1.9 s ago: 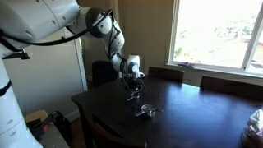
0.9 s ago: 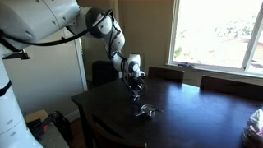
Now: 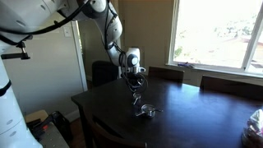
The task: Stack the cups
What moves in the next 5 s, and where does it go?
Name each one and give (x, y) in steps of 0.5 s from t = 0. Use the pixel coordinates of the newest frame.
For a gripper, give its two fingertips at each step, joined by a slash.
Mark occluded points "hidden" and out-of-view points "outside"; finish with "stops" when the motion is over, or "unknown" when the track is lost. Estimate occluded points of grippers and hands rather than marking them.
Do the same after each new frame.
small metal measuring cup: (137, 98) (137, 98) (137, 98) (137, 99) (138, 98) (138, 96) (138, 95) (139, 93) (140, 90) (142, 89) (145, 88)
gripper: (134, 93)/(133, 93) (136, 95)/(132, 94) (139, 99)/(131, 97) (139, 102)/(131, 100) (138, 100)/(134, 99) (137, 99)/(136, 99) (137, 97)/(136, 97) (138, 94)/(137, 94) (139, 93)/(138, 92) (142, 91)/(141, 91) (144, 90)/(143, 90)

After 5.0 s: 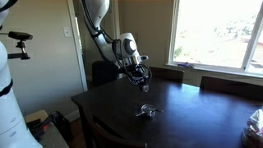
small metal measuring cup: (145, 88) (145, 88) (147, 88) (150, 93) (151, 97) (150, 101) (150, 105) (149, 106) (147, 106) stops
gripper: (144, 90)/(143, 90) (144, 91)/(143, 91) (145, 91)/(144, 91) (151, 96)/(150, 96) (147, 107)/(146, 108) (148, 109)/(147, 109) (149, 109)/(149, 109) (149, 108)/(147, 110) (152, 103)/(145, 108) (151, 95)/(142, 101) (151, 90)/(140, 93)

